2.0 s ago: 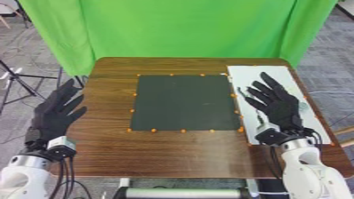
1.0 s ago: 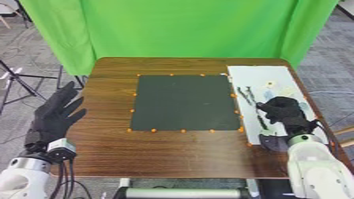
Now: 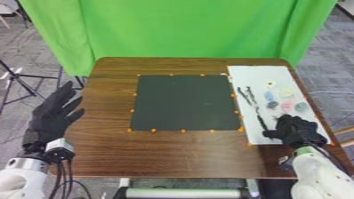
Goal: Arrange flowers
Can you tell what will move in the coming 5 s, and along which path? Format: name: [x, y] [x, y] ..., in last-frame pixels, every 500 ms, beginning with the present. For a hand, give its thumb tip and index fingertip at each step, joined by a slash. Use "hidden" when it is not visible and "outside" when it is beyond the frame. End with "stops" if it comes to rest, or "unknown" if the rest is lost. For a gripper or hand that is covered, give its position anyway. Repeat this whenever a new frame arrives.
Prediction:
single dark green sprig: [264, 127] [264, 126] [263, 126] [257, 123] [229, 108] [198, 96] [169, 104] [157, 118] stops
left robot hand: [84, 111]/[82, 98] [84, 111]/[82, 98] [84, 111]/[82, 98] [82, 111]/[80, 99] [69, 112]/[68, 99] [59, 114]/[59, 101] [64, 115]/[64, 102] [73, 113]/[73, 100] [76, 113]/[76, 100] [74, 113]/[74, 101] [67, 118]/[66, 106]
right robot hand: [263, 133]/[277, 124] [262, 134]/[273, 125] [261, 134]/[269, 127] [255, 131]/[260, 124] [227, 114]/[233, 108] [198, 103]/[202, 97] [167, 113]/[171, 107] [154, 126]/[157, 120] [153, 125]/[157, 120] [153, 122]/[157, 116] [206, 96]/[218, 88]

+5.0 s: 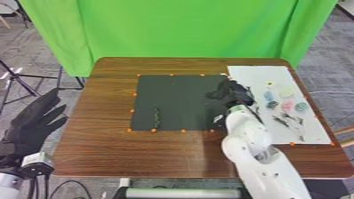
branched sprig with bushy green tips: [289, 125] [289, 125] [289, 125] [290, 124] [294, 116] [298, 107] [267, 108] [227, 111] [186, 114] stops
right robot hand: [206, 96]/[218, 88] [283, 102]/[304, 94] [294, 131]/[315, 122] [292, 135]/[309, 128] [292, 125]/[304, 120] [292, 116]/[299, 112] [260, 117]/[266, 113] [221, 121]/[225, 116] [181, 125]/[184, 119] [179, 123]/[185, 116] [176, 121]/[185, 112]

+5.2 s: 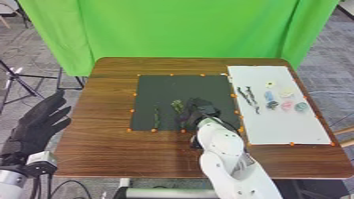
forked dark green sprig: [249, 99] [249, 99] [249, 99] [249, 99] [249, 99] [242, 103] [230, 109] [218, 115] [209, 117] stops
right robot hand: [175, 120]/[185, 111] [215, 111]/[226, 106] [246, 103]/[258, 102] [244, 103]/[253, 100] [241, 102]/[248, 99] [234, 107]/[239, 103] [224, 115]/[228, 109] [213, 122]/[217, 116] [206, 123]/[210, 118] [204, 122]/[210, 116] [216, 118]/[224, 111]

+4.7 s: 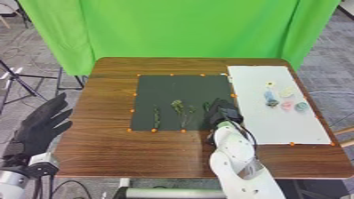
dark blue-gray flower: [272, 103] hidden hidden hidden hidden hidden hidden hidden hidden hidden [140, 119]
left robot hand: [72, 122]/[72, 110] [72, 123]/[72, 110] [71, 123]/[71, 111] [71, 123]/[71, 111] [71, 123]/[71, 111] [69, 122]/[70, 110] [68, 119]/[69, 107] [67, 116]/[67, 103] [66, 112]/[67, 99] [69, 112]/[70, 99] [64, 116]/[65, 103]
right robot hand: [204, 122]/[210, 115] [225, 116]/[233, 108] [245, 109]/[255, 101] [265, 102]/[277, 93] [265, 107]/[274, 100] [263, 108]/[270, 101] [223, 109]/[228, 102] [174, 110]/[177, 102] [134, 112]/[136, 104] [134, 116]/[133, 104] [157, 100]/[156, 81]

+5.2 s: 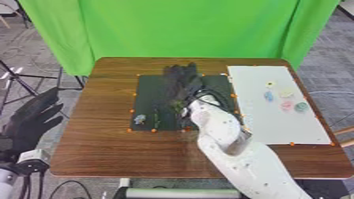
pink flower: [287, 106] hidden [287, 106] hidden hidden [171, 77] hidden hidden hidden hidden [154, 100]
left robot hand: [63, 118]/[63, 105] [60, 121]/[61, 108] [60, 121]/[60, 108] [61, 122]/[61, 109] [58, 122]/[59, 109] [63, 119]/[63, 106] [67, 117]/[67, 105] [70, 116]/[71, 103] stops
right robot hand: [166, 93]/[166, 72] [269, 86]/[279, 74] [281, 103]/[290, 94] [279, 109]/[287, 102] [264, 97]/[267, 88] [185, 85]/[186, 76] [161, 89]/[160, 80] [152, 98]/[149, 88] [152, 99]/[149, 88] [152, 100]/[149, 88] [155, 99]/[152, 85]

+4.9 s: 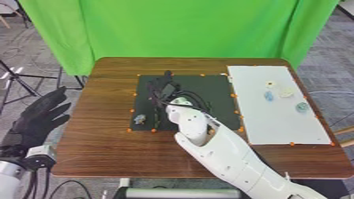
teal flower: [301, 107] [301, 107] [301, 107] [301, 107] hidden hidden hidden hidden [246, 89] [203, 87] [177, 92]
left robot hand: [70, 117]/[71, 104] [69, 119]/[70, 106] [67, 121]/[68, 108] [66, 123]/[67, 111] [66, 123]/[67, 111] [66, 124]/[67, 111] [66, 124]/[66, 112] [66, 124]/[66, 112] [66, 124]/[66, 112] [67, 124]/[68, 111] [68, 123]/[69, 110]
right robot hand: [152, 101]/[148, 87] [167, 91]/[166, 75] [182, 81]/[184, 63] [197, 71]/[201, 50] [232, 85]/[238, 69] [267, 99]/[275, 88] [291, 108]/[300, 101] [269, 99]/[275, 93] [247, 91]/[251, 84] [206, 88]/[207, 80] [180, 93]/[180, 85]

